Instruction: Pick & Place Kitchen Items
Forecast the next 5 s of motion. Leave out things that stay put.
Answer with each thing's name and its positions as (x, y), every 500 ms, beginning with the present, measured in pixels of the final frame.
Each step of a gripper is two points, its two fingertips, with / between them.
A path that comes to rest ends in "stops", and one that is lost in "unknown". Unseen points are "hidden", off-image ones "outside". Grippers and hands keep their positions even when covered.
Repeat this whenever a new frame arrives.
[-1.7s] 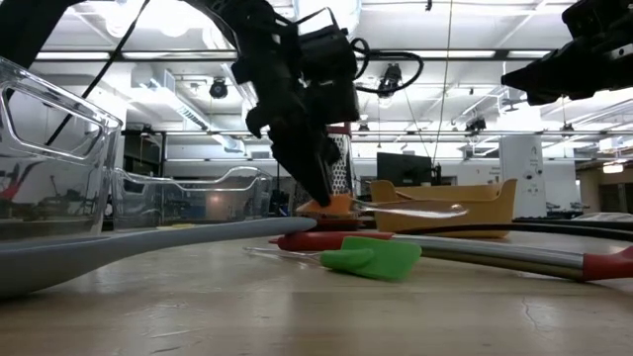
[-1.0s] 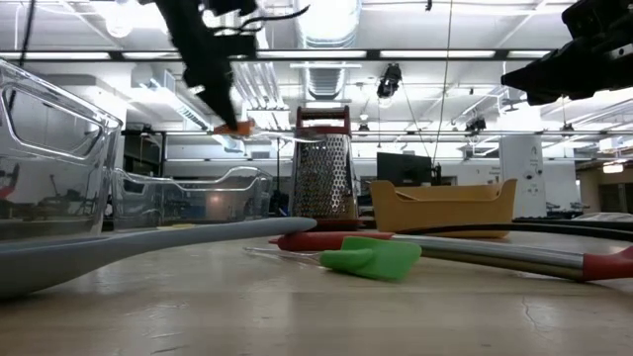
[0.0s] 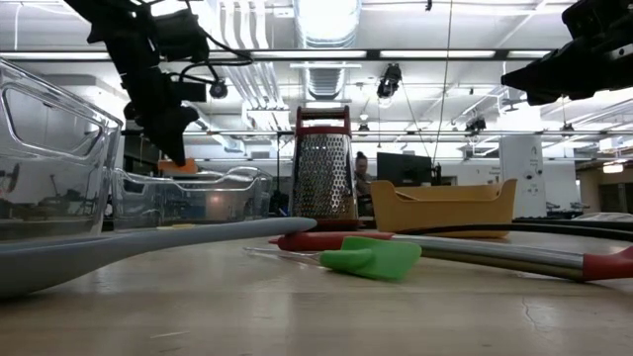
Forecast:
orange spatula with clear handle: (200, 172) (199, 205) (198, 228) stops
gray serving spoon: (114, 249) (114, 249) (114, 249) (114, 249) (114, 249) (114, 249) (114, 249) (117, 246) (132, 222) (152, 133) (171, 44)
clear plastic bin: (35, 168) (35, 168) (35, 168) (35, 168) (35, 168) (35, 168) (35, 168) (39, 169) (58, 173) (64, 176) (70, 178)
robot's left gripper: (180, 162)/(183, 164) (205, 143)/(214, 141) (259, 87)/(267, 72) (285, 84)/(292, 66) (288, 139)/(301, 125) (274, 175)/(292, 164) (266, 224)/(286, 224) (261, 244)/(277, 246) (275, 235)/(283, 235) (330, 173)/(338, 169) (363, 20)/(367, 4)

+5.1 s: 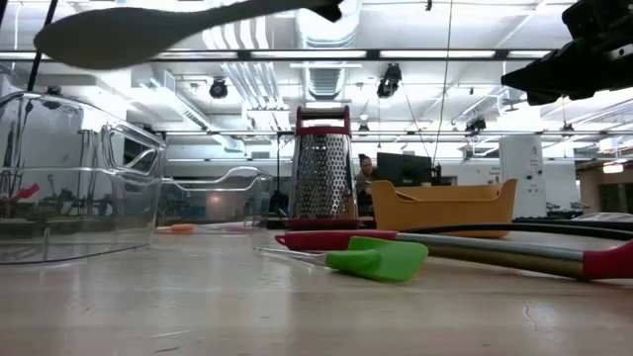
gray serving spoon: (175, 26) (89, 38) (54, 112) (59, 130) (64, 147) (69, 165) stops
red spoon with steel handle: (488, 253) (488, 253) (488, 253) (488, 253) (488, 253) (488, 253) (488, 253) (488, 253) (488, 253) (473, 232) (372, 196)
robot's left gripper: (334, 15)/(336, 2) (215, 43)/(213, 40) (122, 118)/(116, 115) (105, 154)/(99, 154) (140, 107)/(133, 101) (233, 30)/(227, 11) (332, 87)/(328, 79) (391, 188)/(387, 197) (381, 245)/(375, 259) (378, 243)/(376, 246) (320, 120)/(317, 115)

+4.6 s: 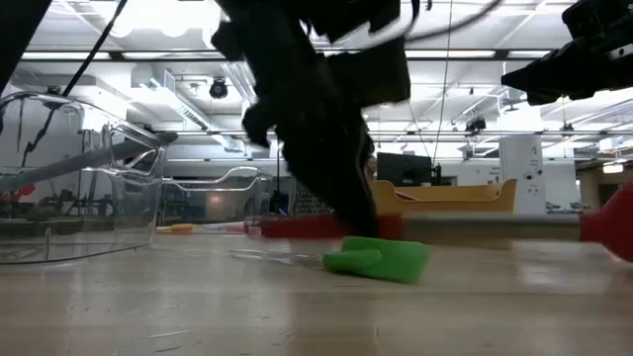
red spoon with steel handle: (470, 226) (348, 189) (226, 151) (123, 126) (102, 150) (99, 155) stops
robot's left gripper: (376, 229)/(374, 230) (288, 95)/(283, 89) (110, 71)/(104, 67) (18, 142)/(10, 139) outside (24, 103)/outside (61, 79)/(40, 53) (172, 44)/(156, 14) (280, 65)/(271, 47) (356, 113)/(340, 97) (378, 233)/(359, 234)

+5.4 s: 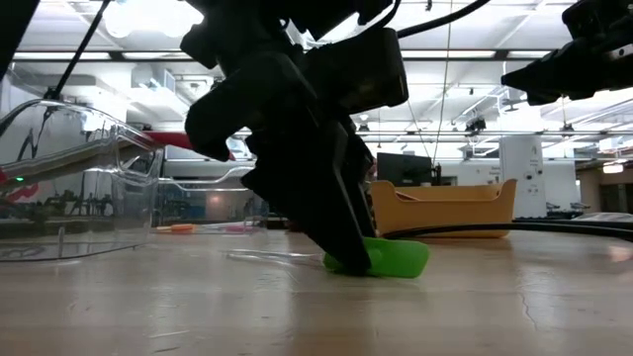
green spatula with clear handle: (345, 257) (333, 244) (338, 208) (342, 173) (335, 94) (290, 57) (241, 104) (206, 158) (203, 173) (202, 184) (203, 219)
robot's left gripper: (373, 265)/(359, 273) (368, 262)/(364, 264) (388, 211)/(385, 211) (389, 184)/(385, 183) (378, 90)/(375, 87) (318, 42)/(317, 43) (258, 105)/(259, 107) (224, 160)/(225, 162) (225, 172)/(226, 174) (223, 170)/(227, 174) (256, 121)/(260, 117)

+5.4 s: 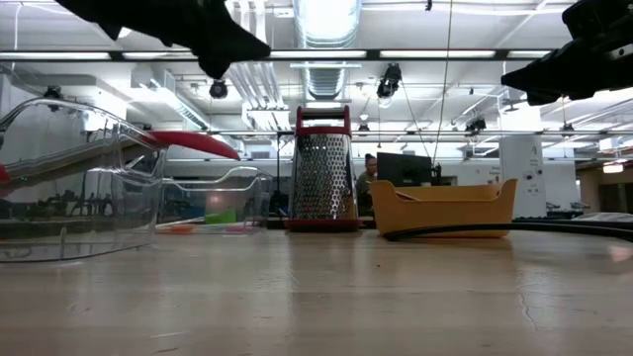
black serving spoon: (549, 231) (549, 231) (549, 231) (549, 231) (549, 231) (549, 231) (549, 231) (549, 231) (549, 231) (549, 230) (535, 206)
robot's left gripper: (270, 54)/(270, 52) (259, 24)/(258, 24) (215, 39)/(215, 39) (173, 32)/(172, 32) (146, 34)/(145, 34) (130, 41)/(127, 39) (141, 86)/(138, 85) (148, 93)/(146, 92) (148, 97)/(146, 96) stops
robot's right gripper: (502, 83)/(502, 83) (502, 83)/(502, 83) (502, 81)/(502, 81) (500, 66)/(500, 66) (499, 64)/(499, 64) (488, 79)/(484, 89) (478, 77)/(472, 97) (506, 131)/(504, 145) (514, 187)/(513, 192) (535, 248)/(531, 240) (523, 235)/(521, 233)

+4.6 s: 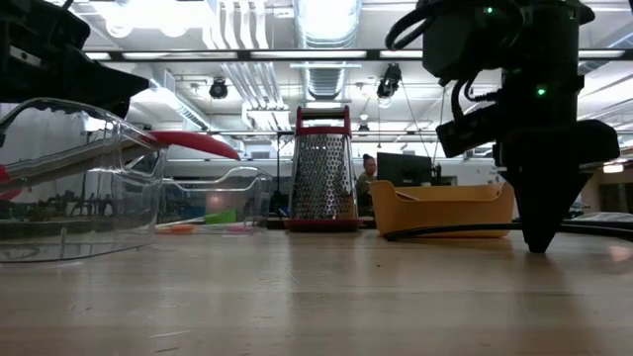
black serving spoon: (549, 230) (531, 200) (511, 168) (482, 133) (480, 133) (480, 133) (479, 133) (476, 133) (474, 133) (474, 132) (478, 127)
robot's left gripper: (148, 98)/(146, 97) (148, 99)/(146, 98) (148, 99)/(146, 98) (148, 99)/(146, 98) (148, 99)/(146, 98) (148, 99)/(146, 98) (148, 99)/(146, 98) (149, 98)/(147, 97) (152, 82)/(150, 81) (155, 81)/(153, 78) (170, 55)/(158, 46)
robot's right gripper: (537, 251)/(533, 243) (512, 227)/(511, 225) (463, 178)/(462, 180) (424, 135)/(425, 139) (419, 133)/(419, 137) stops

